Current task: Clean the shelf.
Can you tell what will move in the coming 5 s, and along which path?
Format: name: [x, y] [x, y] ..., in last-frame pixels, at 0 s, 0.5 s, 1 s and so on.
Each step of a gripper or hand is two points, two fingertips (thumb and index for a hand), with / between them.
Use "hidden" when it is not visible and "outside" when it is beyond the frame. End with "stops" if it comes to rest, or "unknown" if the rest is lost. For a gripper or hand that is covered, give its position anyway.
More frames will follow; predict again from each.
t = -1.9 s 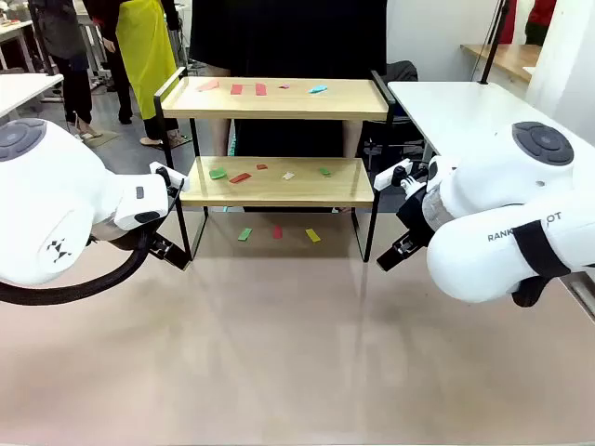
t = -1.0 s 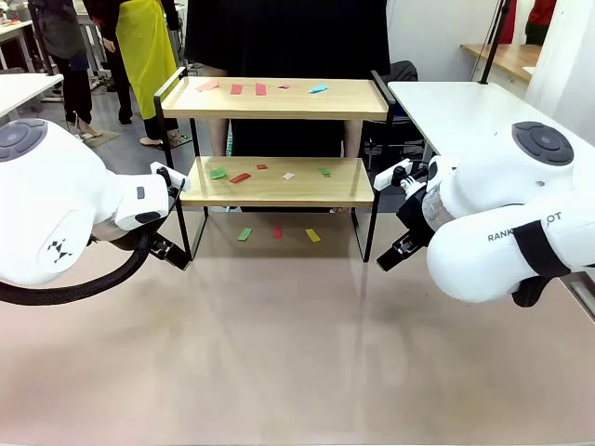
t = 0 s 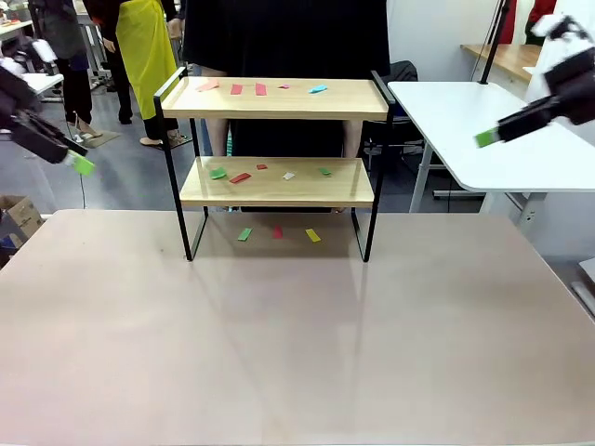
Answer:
turquoise microfiber duster: [230, 151] [230, 151] [230, 151] [230, 151] [230, 151] [230, 151] [230, 151] [230, 151] [231, 151] [218, 149] [176, 134]
human hand on the left: outside outside outside outside outside outside outside outside outside [201, 171]/[198, 184] [156, 139]/[159, 158]
robot's left gripper: [93, 172]/[88, 157] [62, 164]/[70, 149] [54, 164]/[63, 150] [45, 150]/[62, 139] [31, 148]/[52, 139] stops
robot's right gripper: [498, 130]/[476, 142] [534, 136]/[523, 148] [529, 138]/[520, 150] [541, 145]/[542, 156] [535, 154]/[539, 168] [536, 154]/[540, 169] [532, 157]/[535, 172] stops

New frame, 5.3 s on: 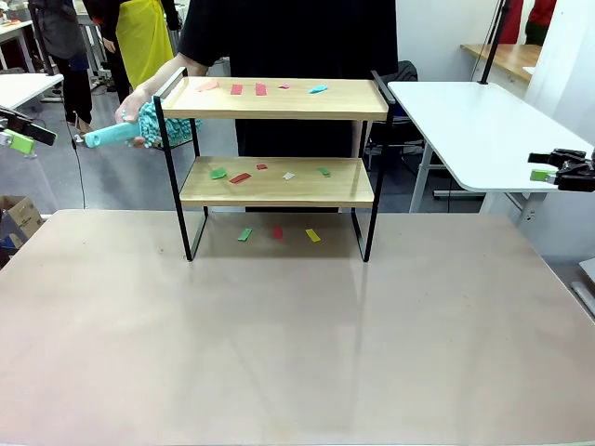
turquoise microfiber duster: [151, 125] [145, 115] [141, 110] [139, 112] [139, 114] [139, 114] [136, 114] [134, 114] [133, 114] stops
human hand on the left: [129, 120]/[136, 142] [125, 109]/[132, 132] [121, 104]/[129, 128] [118, 107]/[128, 131] [118, 108]/[128, 132] [117, 110]/[127, 133] [114, 110]/[124, 133] [110, 110]/[121, 133] [108, 111]/[119, 133] outside outside
robot's left gripper: [35, 149]/[56, 140] [35, 149]/[56, 140] [35, 149]/[56, 140] [40, 111]/[46, 107] [89, 92]/[67, 89] [111, 122]/[78, 116] [114, 136]/[91, 130] [108, 140]/[89, 135] [95, 139]/[90, 137] stops

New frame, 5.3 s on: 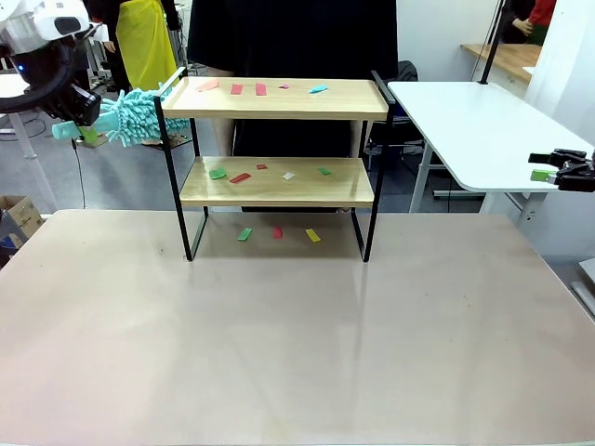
turquoise microfiber duster: [130, 118] [130, 118] [123, 115] [84, 106] [38, 131] [52, 195] [48, 244] stops
human hand on the left: outside outside outside outside outside outside outside outside [271, 190]/[266, 205] [275, 202]/[270, 218] [275, 202]/[270, 218]
robot's left gripper: [94, 140]/[88, 138] [94, 140]/[88, 138] [94, 140]/[88, 138] [21, 111]/[14, 108] outside outside outside stops

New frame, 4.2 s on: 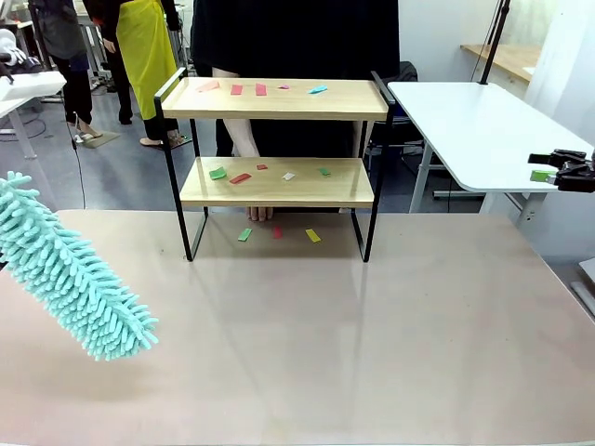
turquoise microfiber duster: [46, 247] [47, 248] [48, 248] [69, 255] [170, 263] [239, 265] [280, 269] [301, 274] [310, 268] [324, 257] [337, 245]
robot's left gripper: outside outside outside outside [48, 240]/[54, 235] [160, 286]/[159, 282] [173, 288]/[172, 284] [252, 320]/[247, 316] [264, 310]/[257, 308] [299, 298]/[293, 298] [333, 287]/[327, 288]

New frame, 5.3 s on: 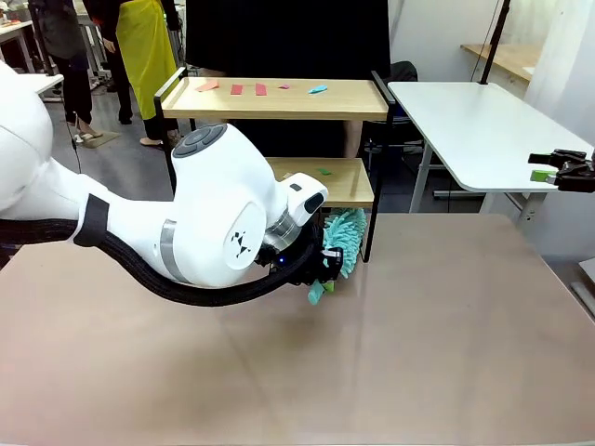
turquoise microfiber duster: [338, 247] [323, 240] [335, 232] [339, 243] [330, 243] [305, 238] [271, 237] [238, 237] [215, 235] [208, 236] [213, 236]
robot's left gripper: [333, 288]/[327, 288] [327, 280]/[321, 281] [347, 270]/[341, 272] [362, 291]/[356, 292] [353, 292]/[347, 293] [321, 285]/[315, 286] [277, 285]/[271, 285] [232, 287]/[226, 287] [192, 282]/[186, 282] [193, 282]/[187, 281] [198, 280]/[192, 279]

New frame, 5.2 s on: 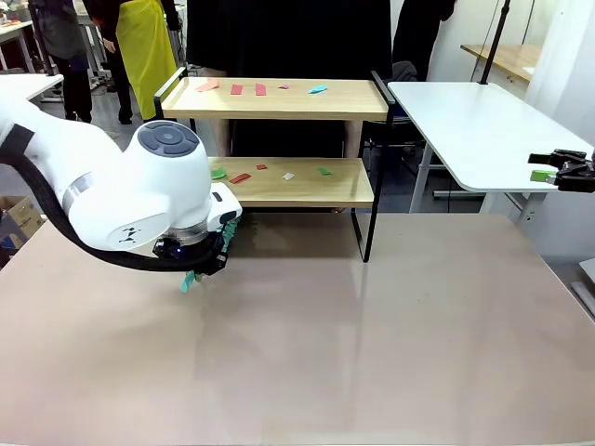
turquoise microfiber duster: [215, 236] [210, 241] [205, 247] [201, 252] [160, 236] [129, 209] [101, 180] [62, 175] [19, 199] [23, 194] [26, 190]
robot's left gripper: [201, 279]/[195, 278] [199, 273]/[194, 270] [189, 280]/[187, 277] [118, 259]/[118, 255] [58, 222]/[58, 217] [58, 221]/[58, 216] outside/[2, 114] outside outside outside outside

